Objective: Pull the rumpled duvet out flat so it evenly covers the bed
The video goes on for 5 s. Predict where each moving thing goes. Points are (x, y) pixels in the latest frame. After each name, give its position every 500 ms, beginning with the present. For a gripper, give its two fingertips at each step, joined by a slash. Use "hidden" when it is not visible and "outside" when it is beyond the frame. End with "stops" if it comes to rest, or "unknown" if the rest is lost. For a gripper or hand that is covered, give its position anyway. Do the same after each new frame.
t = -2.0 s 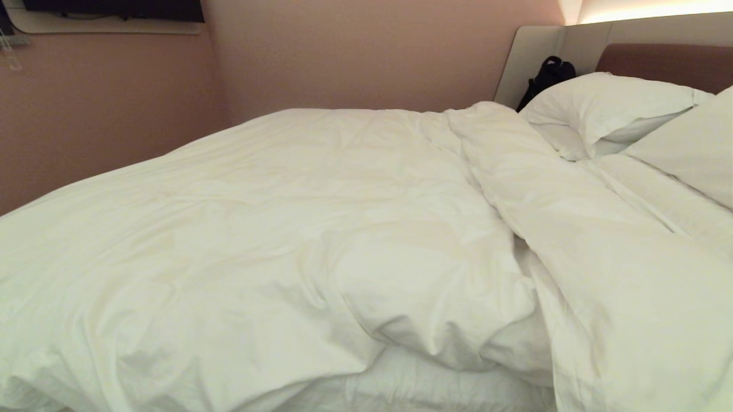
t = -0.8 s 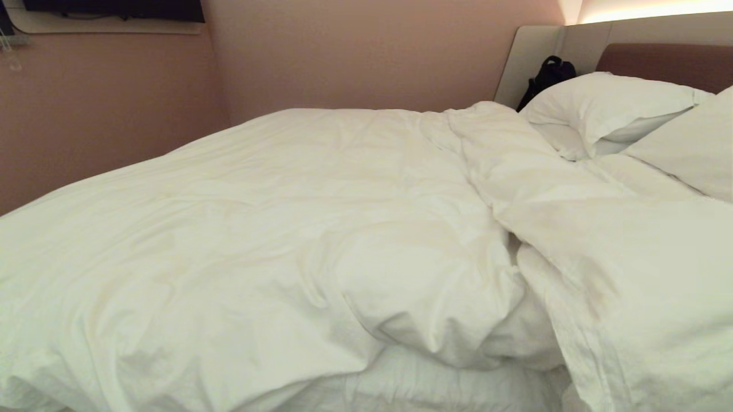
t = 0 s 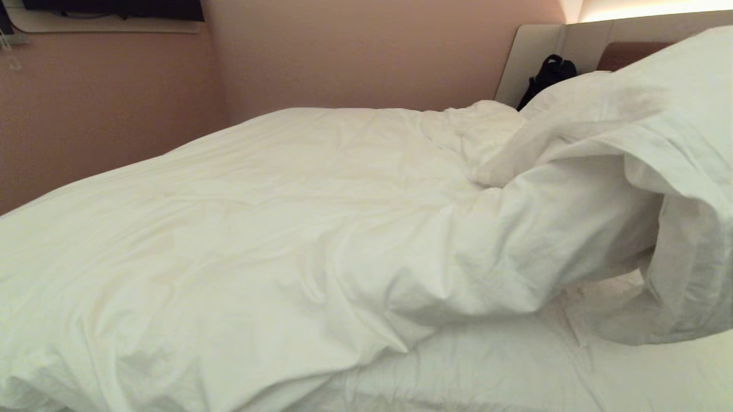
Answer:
white duvet: (383, 233) (389, 225) (388, 229) (378, 236) (365, 243) (357, 247) stops
robot's right gripper: outside outside outside (663, 41)/(662, 45) (549, 89)/(550, 92) (504, 95)/(505, 96) (463, 149)/(464, 150) (462, 173)/(463, 174) (461, 153)/(482, 166) (496, 95)/(527, 123) (575, 54)/(612, 94)

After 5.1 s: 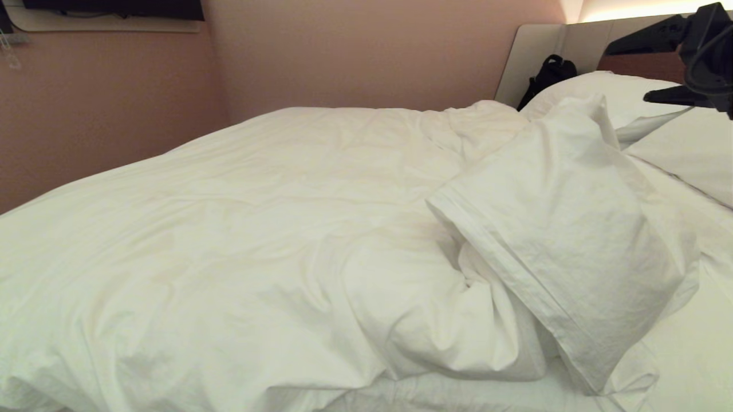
robot's right gripper: (595, 51)/(634, 92) (673, 79)/(720, 117) outside outside outside (732, 215)/(732, 215) (732, 216)/(732, 216) (714, 220)/(714, 220) (714, 220)/(714, 217) (701, 237)/(702, 228) (675, 240)/(673, 228)

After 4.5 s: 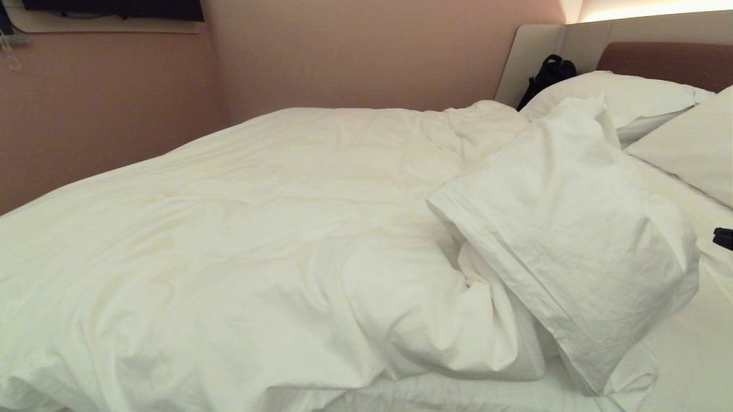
white duvet: (359, 250) (358, 250) (358, 250) (357, 250) (356, 250) (355, 251) (359, 251) (370, 250) (385, 239) (387, 243) (384, 252)
robot's right gripper: (703, 236)/(703, 227) (676, 240)/(674, 228) (664, 240)/(661, 226) (646, 250)/(639, 234) (628, 259)/(613, 238) (625, 258)/(611, 239) (627, 241)/(627, 241) (655, 223)/(655, 223) outside outside outside

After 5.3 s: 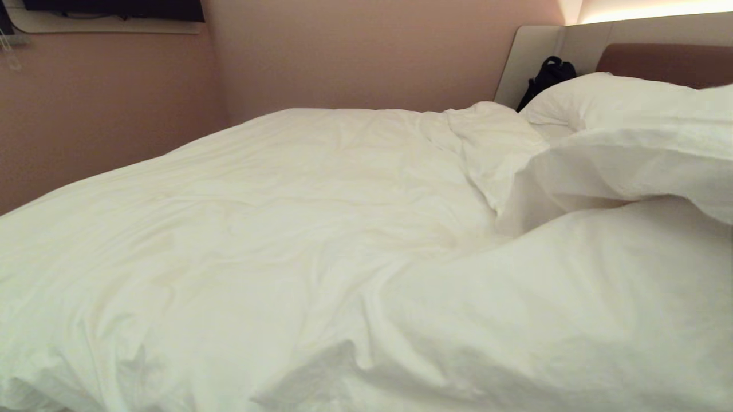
white duvet: (383, 259) (374, 266) stops

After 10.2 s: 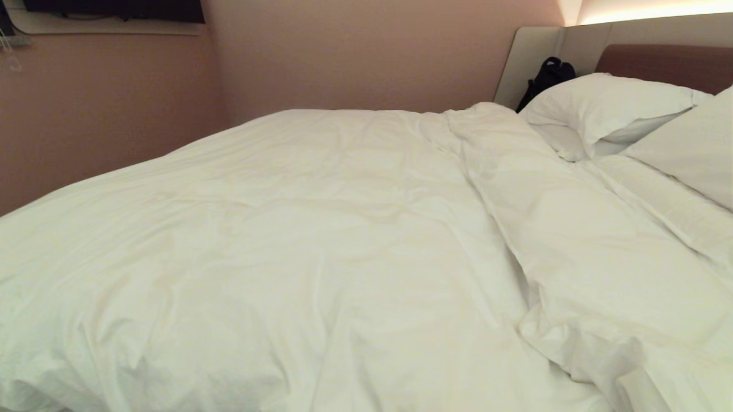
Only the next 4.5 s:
white duvet: (370, 269) (370, 269) (371, 262) (374, 252) (374, 245) (373, 245) (380, 245) (388, 245) (395, 244) (396, 244)

